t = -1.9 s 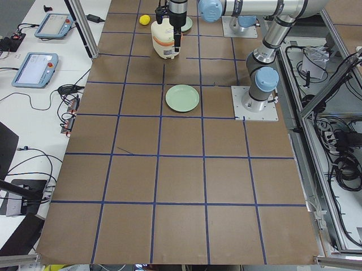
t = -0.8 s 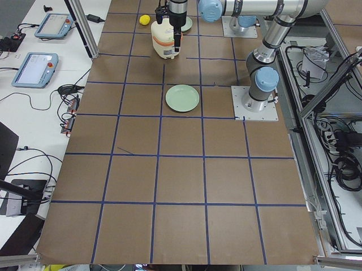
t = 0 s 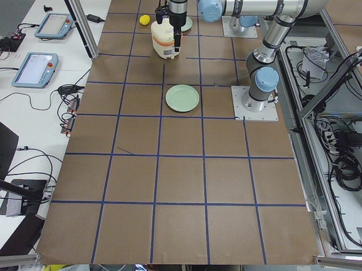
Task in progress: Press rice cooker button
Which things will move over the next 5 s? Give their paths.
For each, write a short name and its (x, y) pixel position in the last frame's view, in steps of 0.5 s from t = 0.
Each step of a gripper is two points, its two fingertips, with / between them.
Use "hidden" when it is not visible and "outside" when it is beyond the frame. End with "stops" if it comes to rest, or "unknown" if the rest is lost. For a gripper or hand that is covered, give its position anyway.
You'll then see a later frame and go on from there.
robot's right gripper: (161, 4)/(161, 3) (155, 14)/(155, 14) (156, 17)/(156, 17) (159, 18)/(159, 18) (160, 20)/(160, 20) (161, 21)/(161, 21) (161, 21)/(161, 21) (161, 21)/(161, 21) (162, 16)/(162, 16) stops

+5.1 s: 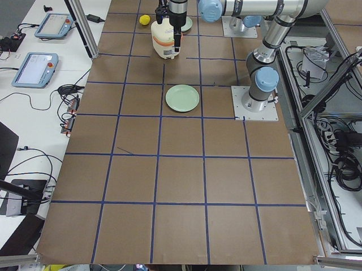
robot's right gripper: (162, 18)/(162, 18) (162, 19)/(162, 19) (160, 20)/(160, 20) (158, 20)/(158, 20) (158, 21)/(158, 21) (158, 22)/(158, 22) (158, 22)/(158, 22) (159, 19)/(159, 19) (159, 11)/(159, 10) outside outside

